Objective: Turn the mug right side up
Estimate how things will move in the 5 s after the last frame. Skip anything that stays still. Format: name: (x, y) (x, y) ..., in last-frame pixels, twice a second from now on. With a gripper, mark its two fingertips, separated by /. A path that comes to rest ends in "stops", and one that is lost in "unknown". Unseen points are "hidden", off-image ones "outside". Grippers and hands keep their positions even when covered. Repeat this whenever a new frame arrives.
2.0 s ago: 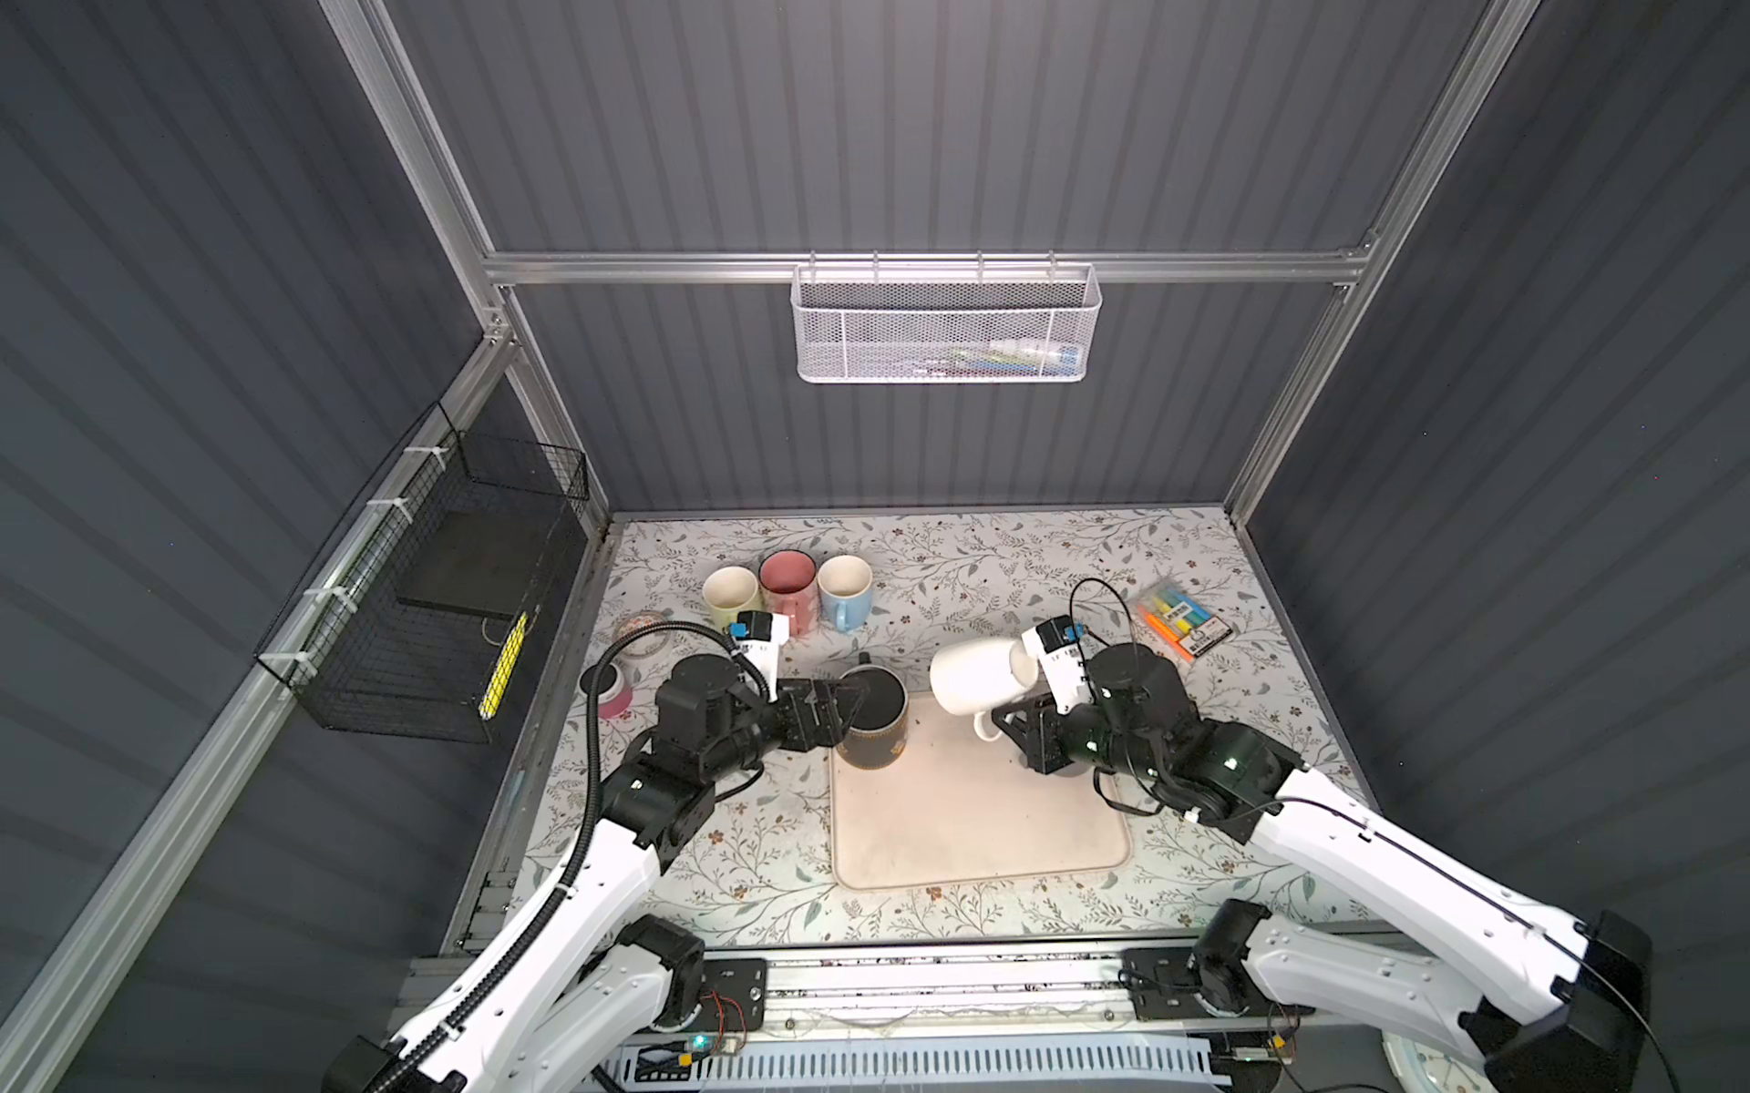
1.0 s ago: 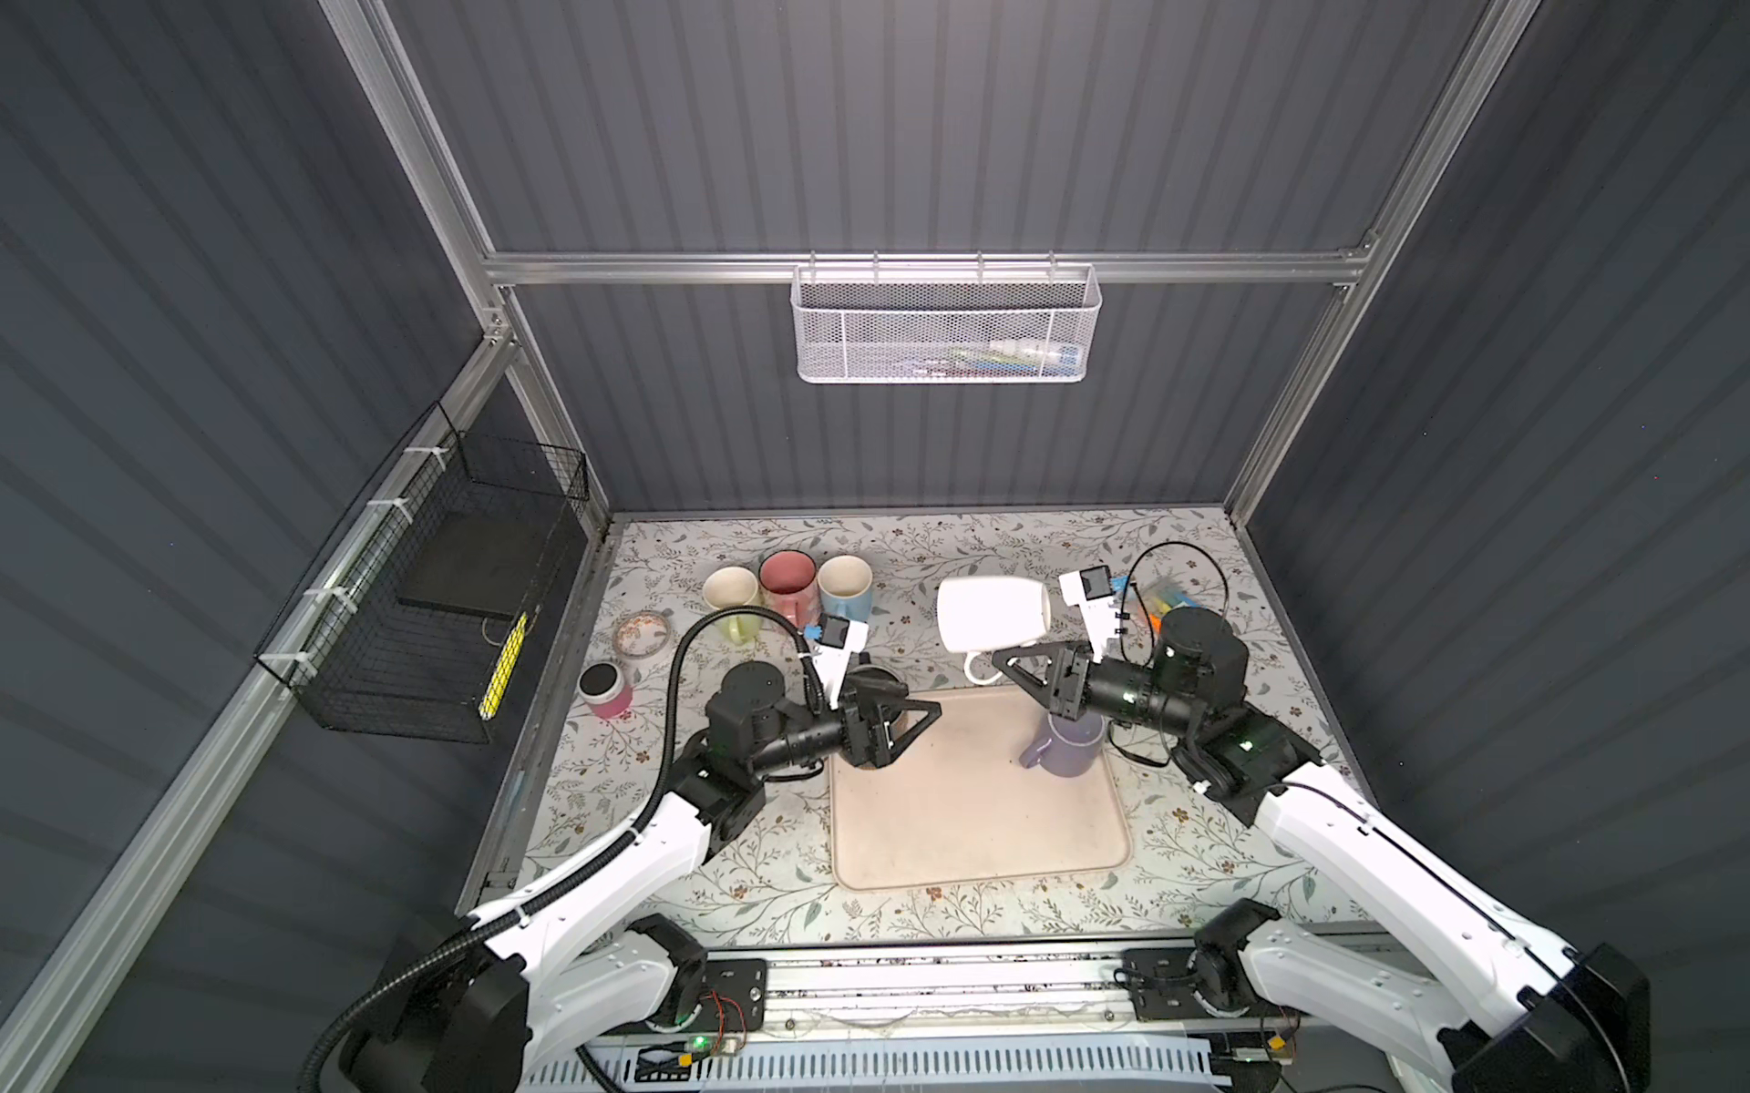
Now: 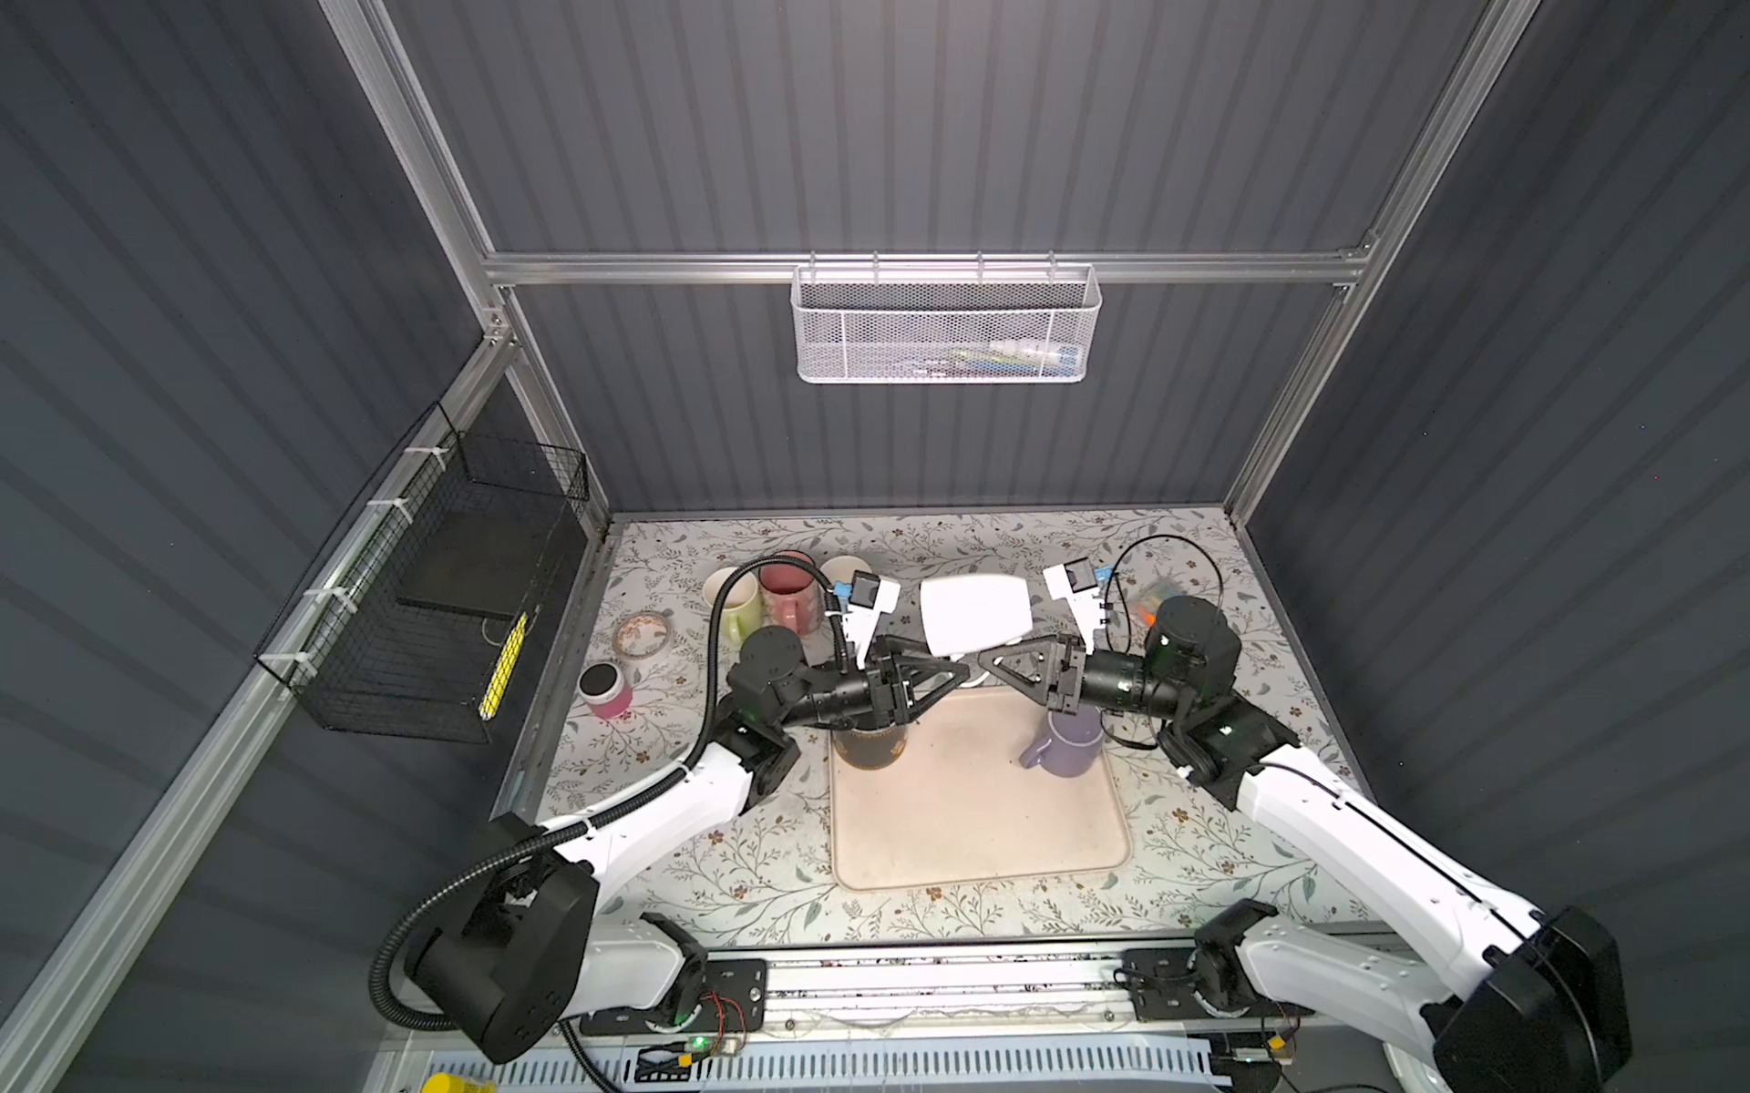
white mug: (976, 618) (974, 615) (976, 612) (976, 615) (975, 615) (966, 618) (957, 618) (941, 620) (927, 596) (925, 573) hidden
robot's left gripper: (958, 656)/(968, 672) (969, 656)/(976, 669) (980, 663)/(984, 673) (982, 670)/(984, 675) (981, 673)/(983, 676) (972, 668)/(975, 672) (962, 668)/(966, 672) (941, 670)/(947, 672) (922, 644)/(931, 646) (915, 626)/(923, 627) (923, 604)/(932, 606)
robot's right gripper: (981, 659)/(982, 658) (979, 659)/(980, 657) (978, 657)/(979, 655) (978, 659)/(978, 657) (974, 659)/(975, 657) (971, 667)/(973, 660) (970, 672)/(974, 664) (975, 681)/(985, 675) (995, 681)/(1009, 676) (1007, 687)/(1022, 682) (1017, 707)/(1034, 702)

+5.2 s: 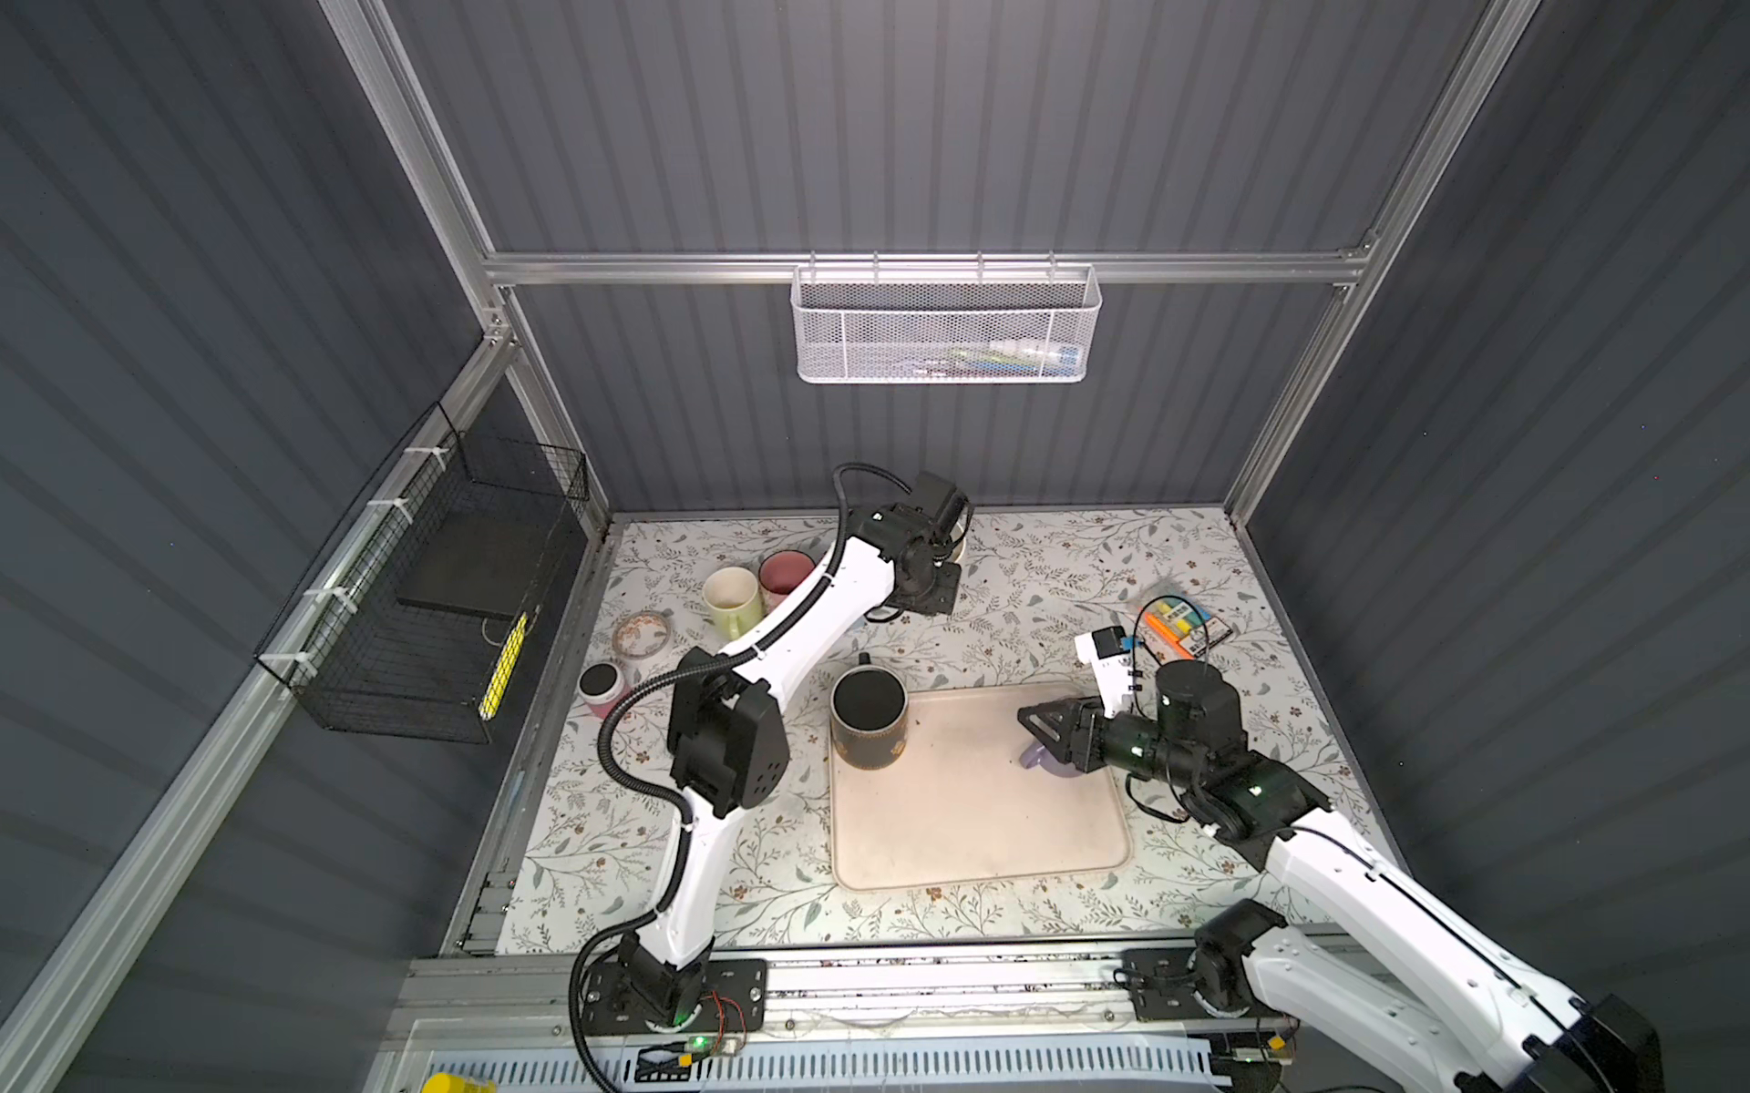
robot's left gripper: (925, 599)/(934, 601) (902, 612)/(910, 613) (891, 627)/(899, 628) (894, 628)/(902, 628) (896, 628)/(904, 628) (897, 622)/(911, 622) (890, 600)/(924, 599) (879, 567)/(928, 570) (818, 617)/(891, 627) (789, 663)/(862, 678) (781, 664)/(855, 683)
robot's right gripper: (1020, 712)/(1037, 708) (1035, 709)/(1050, 704) (1037, 714)/(1051, 708) (1036, 715)/(1050, 710) (1036, 715)/(1050, 710) (1036, 716)/(1050, 711) (1031, 717)/(1049, 712) (1035, 716)/(1058, 714) (1073, 723)/(1109, 732) (1076, 730)/(1122, 745) (1052, 706)/(1101, 720)

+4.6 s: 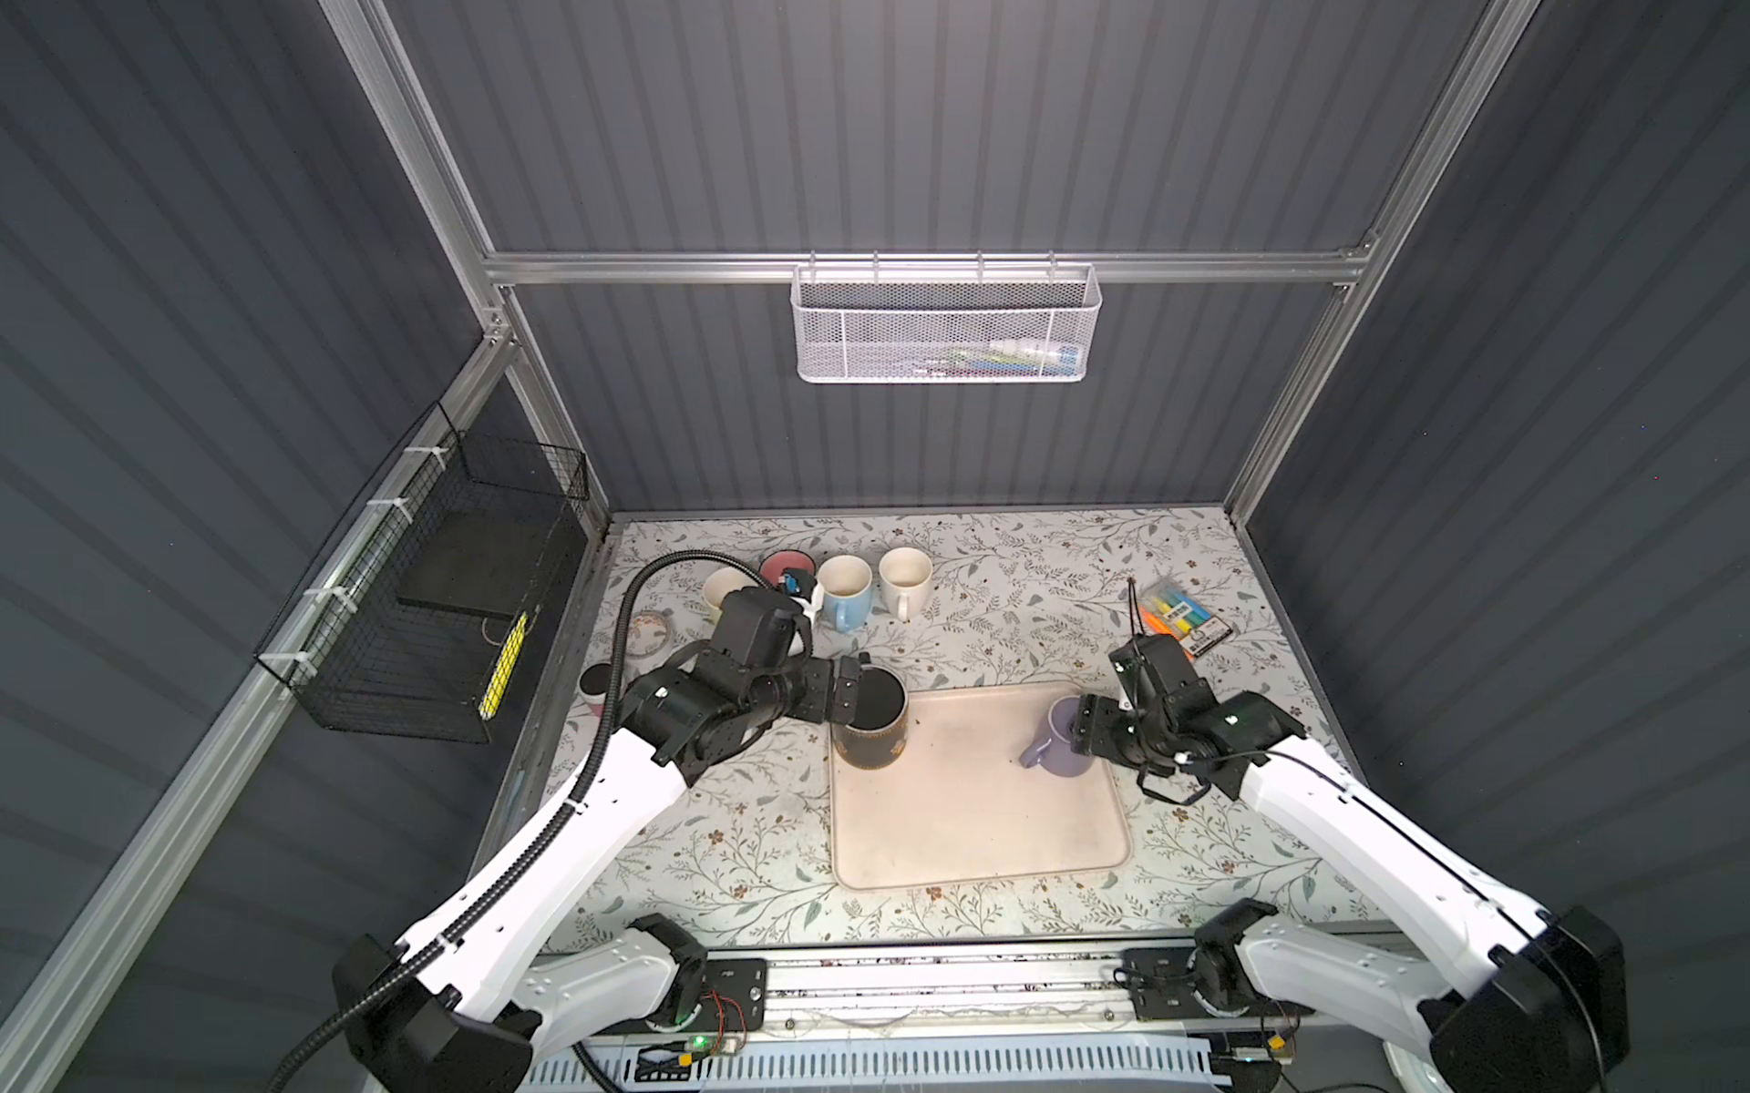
purple mug: (1064, 738) (1055, 733) (1036, 732) (1020, 732) hidden hidden hidden hidden hidden hidden (1014, 691)
robot's left gripper: (788, 661)/(861, 677) (782, 666)/(855, 684) (792, 673)/(863, 696) (873, 688)/(938, 729) (952, 719)/(1001, 761) (979, 727)/(1019, 761) (986, 742)/(1015, 766) (989, 742)/(1008, 755) (994, 747)/(1004, 754) (996, 746)/(1005, 752) (989, 717)/(999, 722)
robot's right gripper: (1070, 725)/(1118, 739) (1046, 702)/(1095, 715) (1008, 687)/(1053, 696) (1030, 659)/(1076, 667) (1100, 671)/(1146, 687) (1107, 698)/(1149, 717) (1107, 697)/(1146, 717) (1107, 695)/(1146, 715) (1106, 696)/(1144, 715) (1107, 695)/(1145, 714) (1100, 694)/(1133, 706)

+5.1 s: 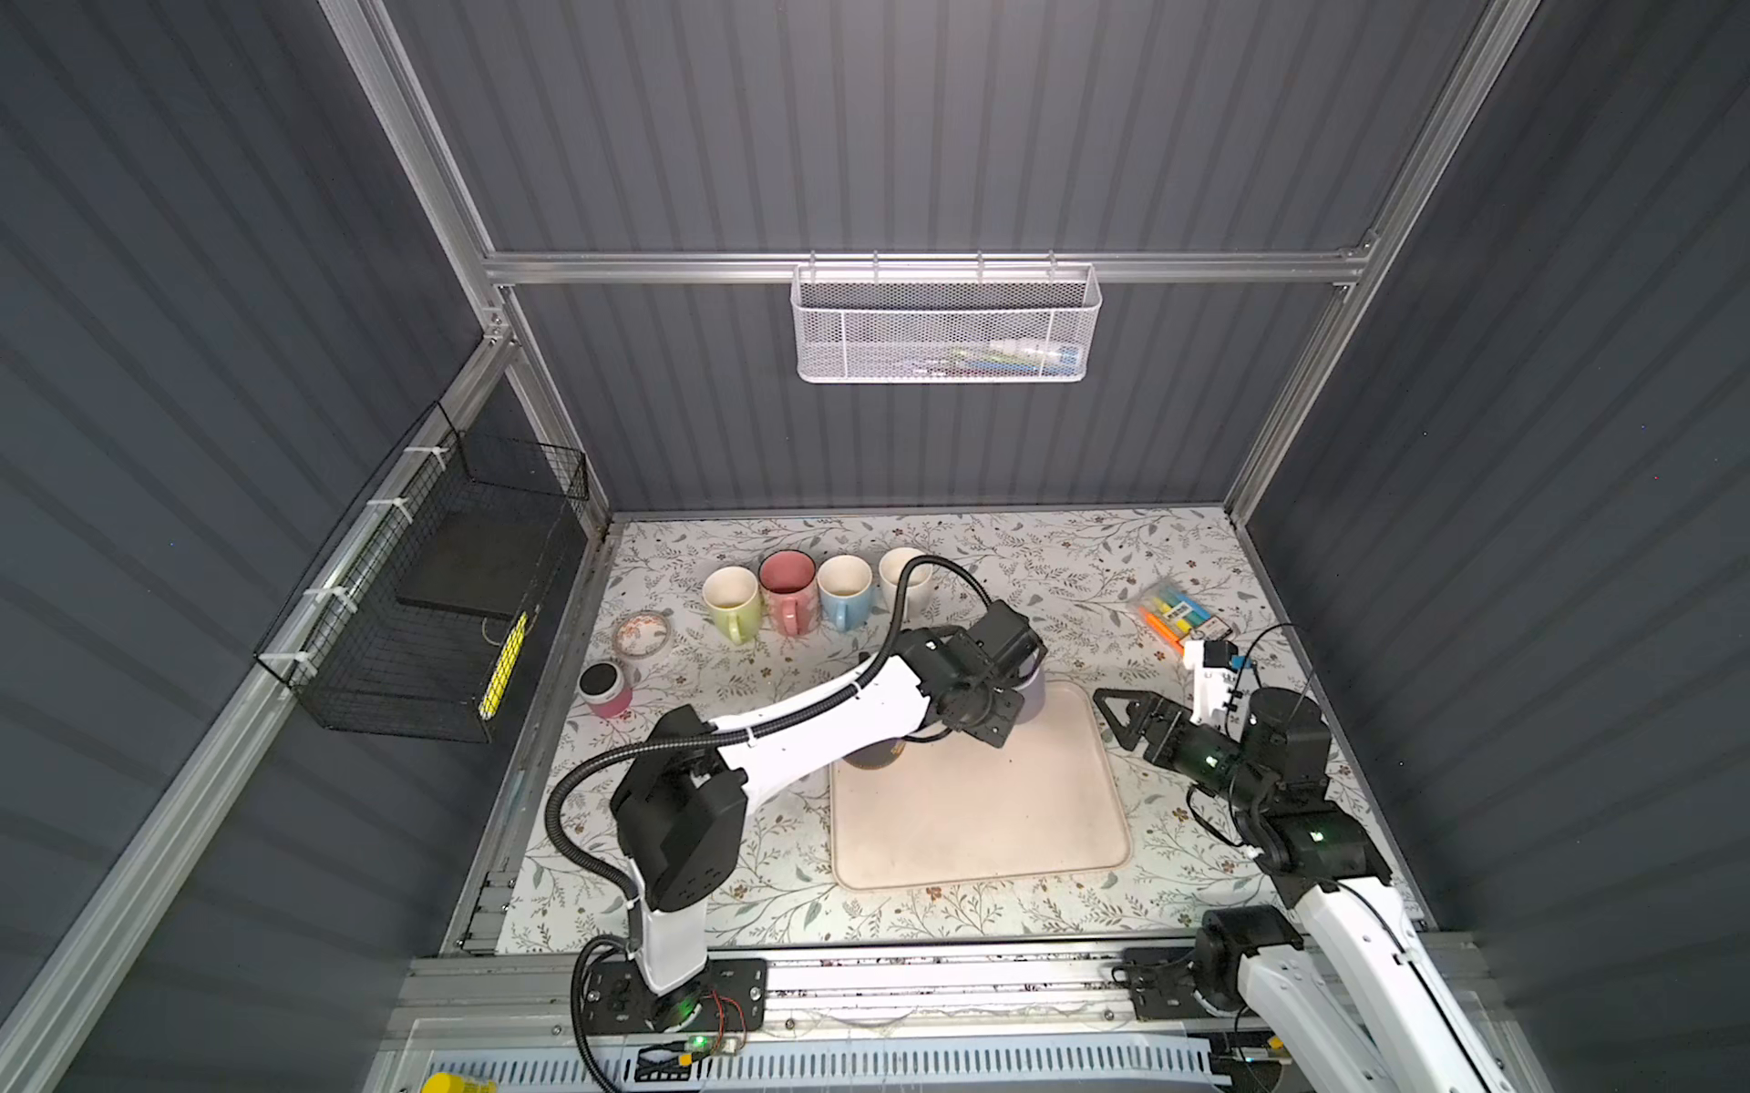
purple mug: (1014, 691) (993, 642) (998, 618) (1019, 596) (1038, 578) (1045, 573) stops
robot's left gripper: (984, 709)/(993, 714) (963, 673)/(973, 677) (971, 654)/(980, 658) (995, 631)/(1003, 635) (1019, 622)/(1025, 626) (1025, 619)/(1030, 623) stops
robot's right gripper: (1100, 694)/(1130, 705) (1093, 687)/(1105, 687) (1090, 677)/(1089, 673) (1072, 681)/(1066, 671) (1061, 669)/(1053, 656) (1052, 651)/(1046, 641) (1047, 635)/(1042, 627) (1046, 631)/(1044, 627) (1044, 624)/(1043, 621) stops

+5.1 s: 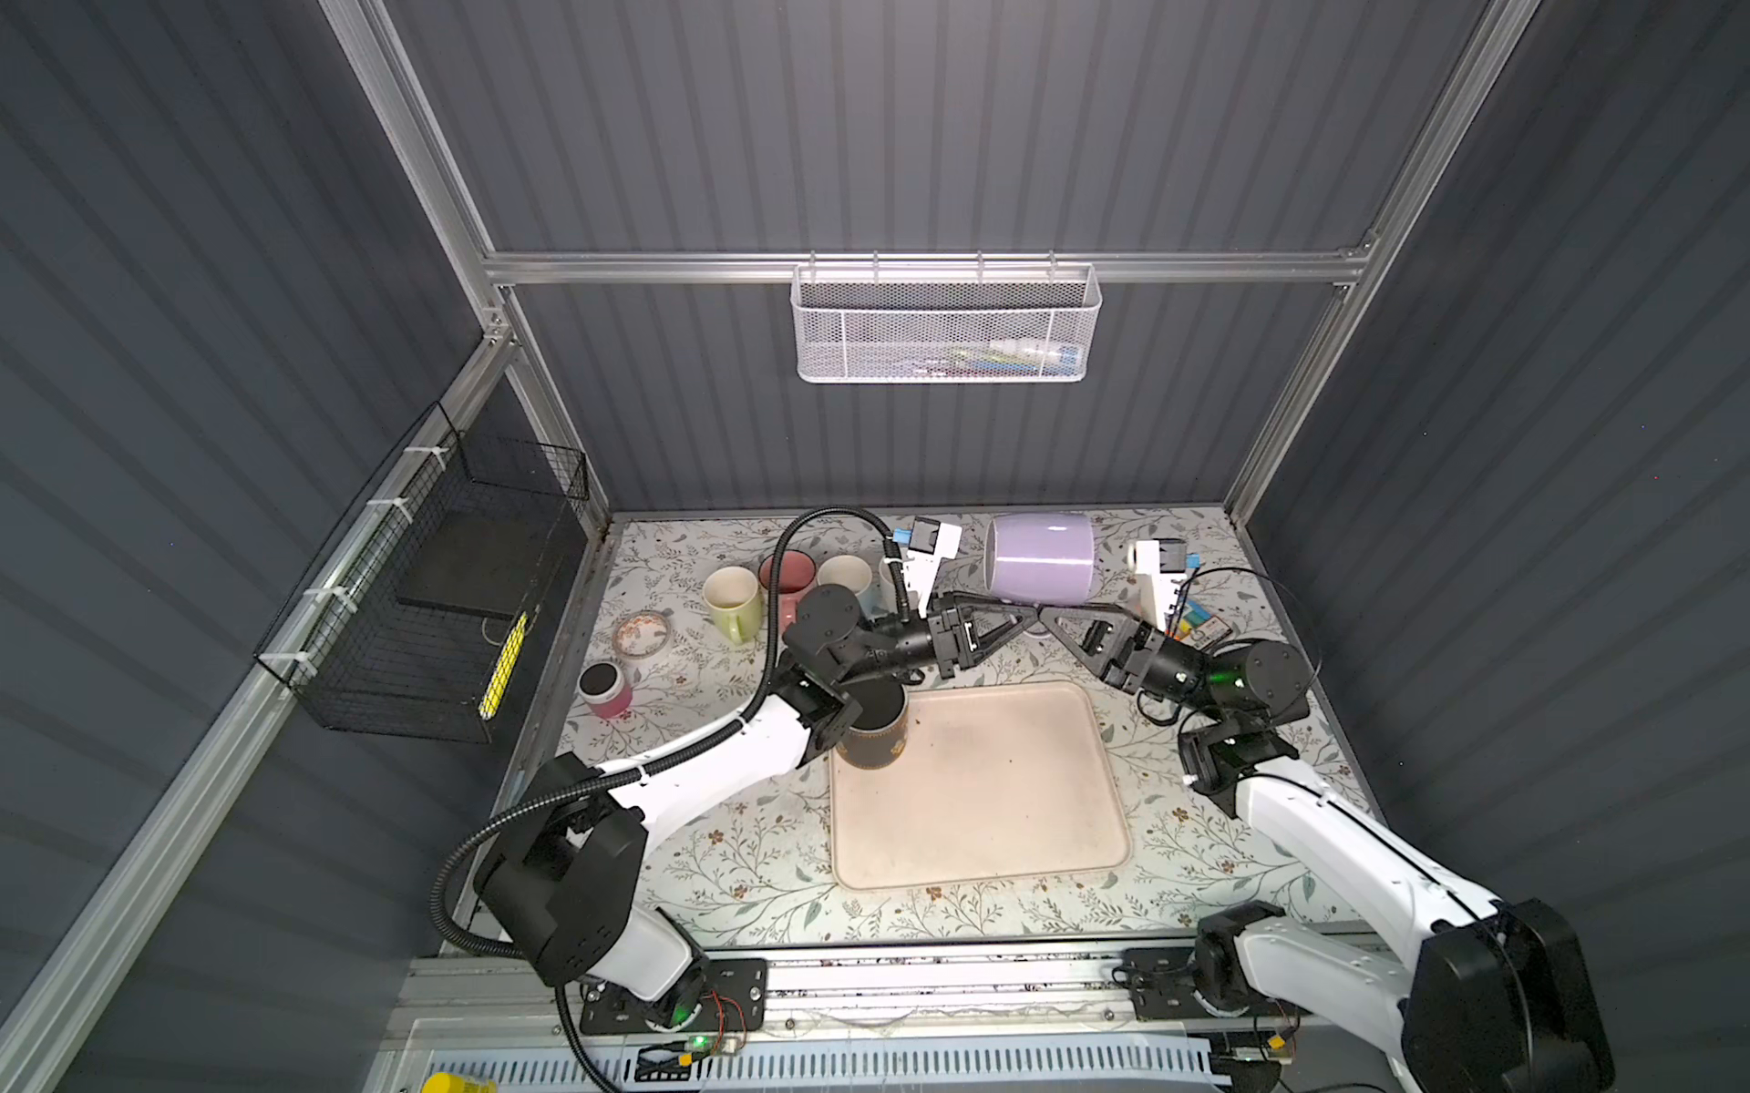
purple mug: (1042, 563) (1042, 568) (1036, 579) (1039, 579) (1018, 573) (997, 567) (976, 560) (970, 567) (964, 574) stops
robot's left gripper: (1034, 613)/(1037, 616) (1013, 616)/(1026, 632) (959, 609)/(998, 644) (886, 624)/(950, 644) (808, 649)/(883, 654) (777, 657)/(855, 661) (769, 659)/(848, 664) (767, 657)/(847, 665) (767, 658)/(846, 666) (767, 663)/(846, 673) (791, 667)/(843, 673)
robot's right gripper: (1041, 618)/(1039, 615) (1047, 624)/(1045, 621) (1049, 629)/(1049, 627) (1049, 623)/(1054, 623) (1031, 617)/(1038, 619) (1004, 596)/(1012, 596) (984, 580)/(992, 580) (976, 587)/(983, 587) (970, 593)/(977, 592) (960, 598)/(973, 597) (957, 588)/(989, 586)

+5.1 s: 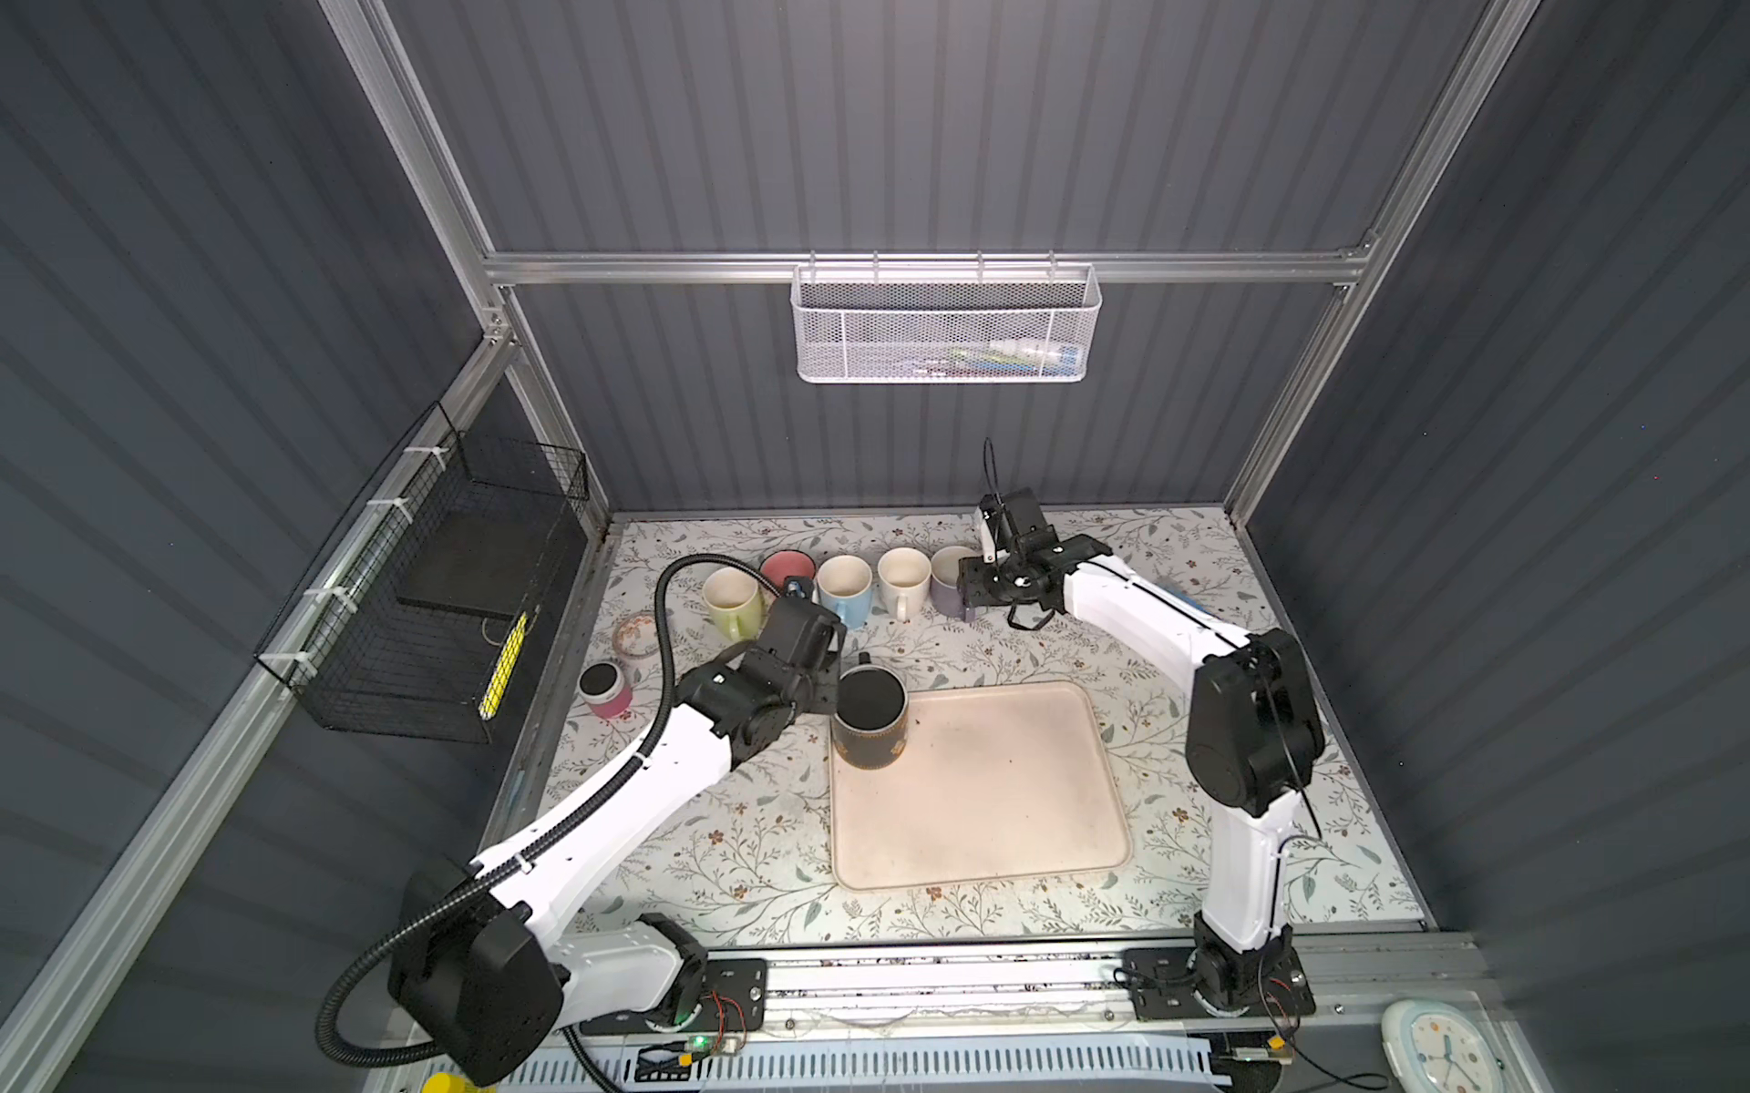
large black and brown mug: (870, 716) (870, 716) (870, 716) (870, 721) (870, 731) (871, 743) (872, 755) (879, 777) (890, 790) stops
robot's left gripper: (789, 666)/(830, 669) (818, 658)/(827, 658) (850, 655)/(852, 655) (911, 665)/(912, 666) (936, 684)/(937, 684) (880, 663)/(882, 663) (859, 691)/(860, 691) (834, 724)/(836, 724) (835, 758)/(837, 759) (853, 770)/(855, 770) (861, 764)/(862, 764)
robot's right gripper: (961, 582)/(994, 580) (985, 614)/(1021, 612) (1004, 629)/(1039, 625) (1024, 637)/(1059, 632) (1036, 640)/(1072, 636) (1034, 642)/(1070, 638) (1026, 646)/(1062, 642) (1022, 648)/(1057, 644) (991, 679)/(1023, 672) (962, 775)/(993, 764) (936, 813)/(968, 802)

